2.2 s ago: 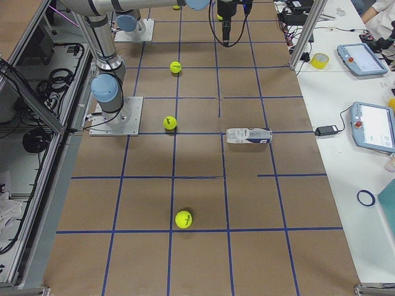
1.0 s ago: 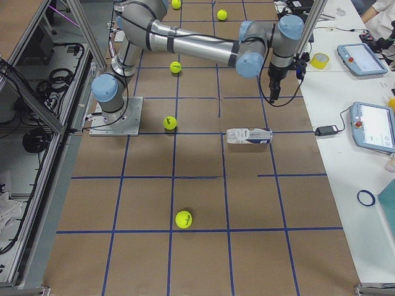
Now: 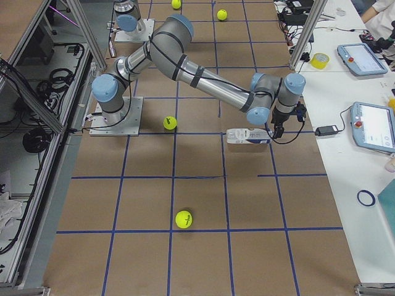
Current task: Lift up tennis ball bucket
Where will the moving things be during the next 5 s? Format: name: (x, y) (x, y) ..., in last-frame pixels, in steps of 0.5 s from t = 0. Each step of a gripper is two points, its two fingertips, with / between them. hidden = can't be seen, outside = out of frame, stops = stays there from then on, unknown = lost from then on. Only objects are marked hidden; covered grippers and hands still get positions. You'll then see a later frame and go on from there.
clear tennis ball can: (249, 136) (249, 135) (249, 135) (247, 120) (244, 93) (241, 66) (235, 57) (227, 55) stops
left gripper: (275, 139)/(275, 134) (274, 140)/(274, 135) (272, 141)/(272, 135) (266, 123)/(267, 118) (256, 87)/(258, 85) (246, 52)/(250, 51) (234, 42)/(240, 42) (222, 42)/(228, 42) (232, 40)/(238, 40) (248, 38)/(252, 37) (247, 39)/(251, 37)

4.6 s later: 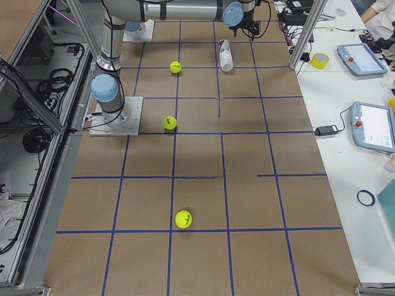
clear tennis ball can: (226, 55) (226, 55) (226, 55) (226, 55) (226, 55) (227, 54) (231, 50) (235, 45) (238, 39) (242, 34) (242, 35)
left gripper: (250, 38)/(254, 37) (246, 39)/(251, 37) (242, 39)/(247, 37) (235, 41)/(239, 39) (228, 44)/(230, 41) (222, 46)/(223, 44) stops
right gripper: outside outside outside outside outside (225, 40)/(228, 40) (232, 35)/(234, 35) (236, 31)/(238, 31) (239, 28)/(242, 28) (242, 25)/(245, 25) (242, 25)/(245, 25)

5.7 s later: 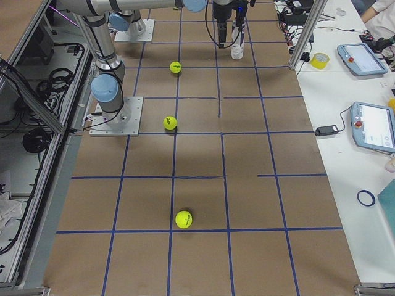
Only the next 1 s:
right gripper: (238, 27)/(241, 27) (239, 22)/(242, 22) (240, 18)/(244, 18)

